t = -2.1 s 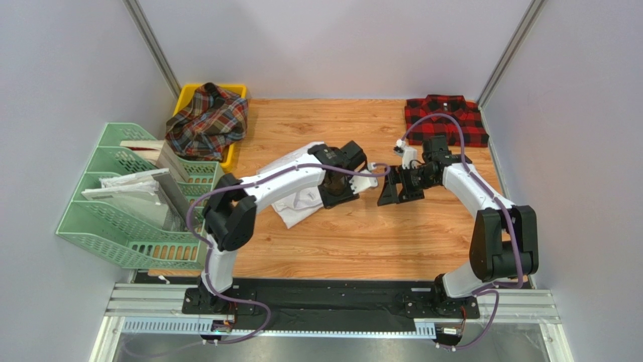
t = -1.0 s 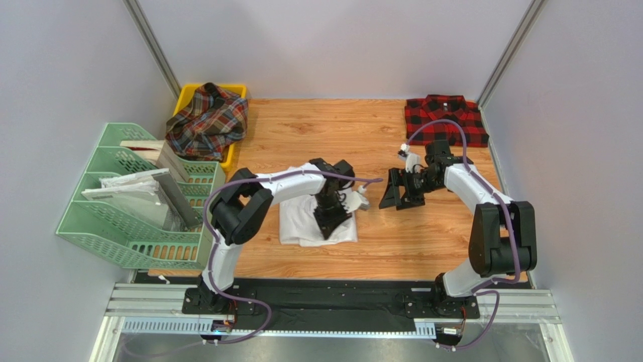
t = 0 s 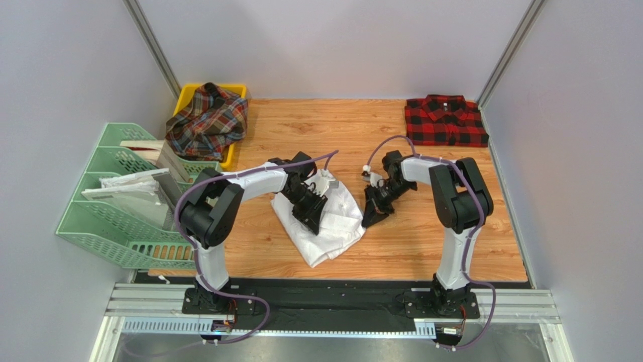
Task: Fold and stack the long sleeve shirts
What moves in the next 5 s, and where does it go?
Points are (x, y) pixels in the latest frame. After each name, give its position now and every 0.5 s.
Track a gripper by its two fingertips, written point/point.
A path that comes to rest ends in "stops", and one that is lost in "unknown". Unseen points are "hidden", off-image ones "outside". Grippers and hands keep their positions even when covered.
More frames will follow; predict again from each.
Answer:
white collared shirt: (318, 218) (318, 209) stops
robot's left gripper: (317, 233)/(318, 233) (328, 201)/(332, 206) (343, 181)/(343, 192) (349, 185)/(348, 197) (360, 190)/(357, 201) (357, 196)/(354, 206) (358, 198)/(356, 204) (358, 201)/(355, 207) (359, 196)/(359, 196) (358, 191)/(358, 191) (354, 183)/(354, 191)
robot's right gripper: (364, 226)/(364, 226) (362, 183)/(365, 183) (363, 213)/(368, 214) (359, 214)/(362, 216) (359, 216)/(359, 217) (357, 217)/(357, 217) (355, 218)/(358, 221) (355, 222)/(355, 222) (354, 221)/(354, 221) (349, 228)/(349, 228) (353, 231)/(356, 233)

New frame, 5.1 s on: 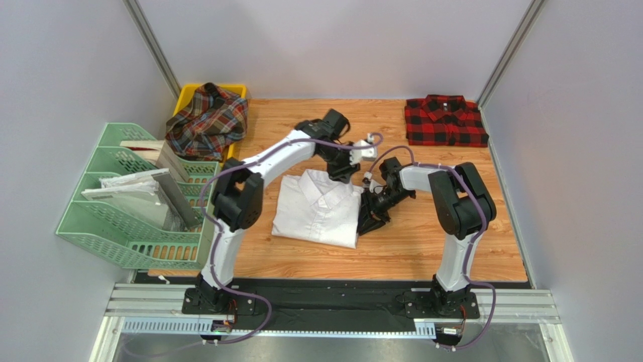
robot's left gripper: (348, 173)/(348, 182) (291, 186)/(295, 191) (287, 211)/(292, 211) (306, 191)/(311, 202) (353, 234)/(351, 245) (354, 226)/(354, 226) (355, 220)/(355, 220) (356, 220)/(356, 220) (358, 215)/(358, 215) (357, 214)/(357, 220) (346, 187)/(346, 189)
robot's right gripper: (355, 231)/(359, 233) (362, 210)/(367, 210) (351, 229)/(357, 229) (363, 199)/(373, 200) (372, 211)/(381, 219) (366, 212)/(377, 224) (358, 199)/(366, 212) (353, 200)/(361, 215) (344, 195)/(350, 207) (351, 191)/(359, 204) (353, 196)/(362, 208)

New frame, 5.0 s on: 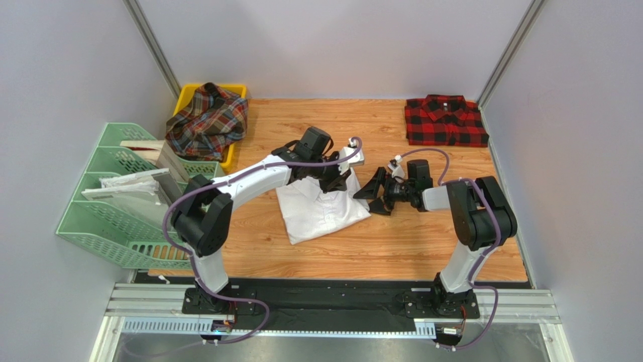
robot's left gripper: (346, 187)/(346, 189) (353, 193)/(354, 194) (349, 186)/(350, 187) (349, 187)/(349, 187) (349, 187)/(350, 188) (338, 178)/(342, 193) (355, 221)/(354, 237) (356, 219)/(356, 219) (357, 211)/(357, 211) stops
robot's right gripper: (353, 196)/(362, 208) (353, 199)/(362, 210) (360, 217)/(360, 217) (352, 207)/(361, 217) (348, 204)/(350, 207) (346, 201)/(352, 207) (358, 194)/(371, 209) (358, 195)/(372, 211) (353, 194)/(362, 211) (358, 191)/(365, 209) (346, 192)/(354, 208)

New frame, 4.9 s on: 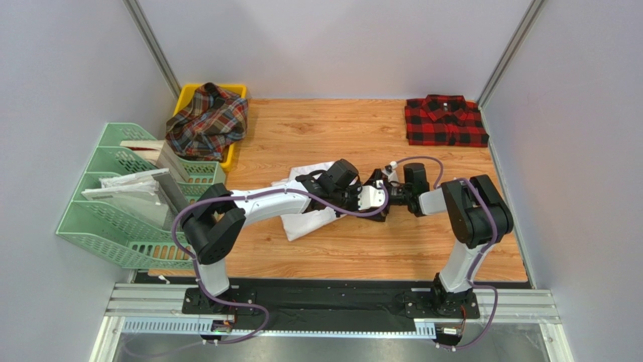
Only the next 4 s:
white collared shirt: (315, 198) (317, 199) (347, 156) (387, 126) (410, 120) (425, 103) (431, 102) (437, 106) (444, 113)
robot's left gripper: (357, 208)/(357, 208) (357, 211)/(357, 211) (333, 190)/(336, 214) (307, 225)/(311, 247) (303, 227)/(308, 249) (302, 226)/(308, 248) (301, 227)/(307, 249) (301, 227)/(306, 249) (296, 222)/(303, 242)
robot's right gripper: (349, 196)/(356, 213) (334, 191)/(338, 199) (356, 156)/(356, 156) (399, 118)/(399, 118) (423, 112)/(423, 112) (435, 92)/(435, 92) (442, 90)/(442, 90) (451, 99)/(451, 99) (458, 104)/(483, 99)

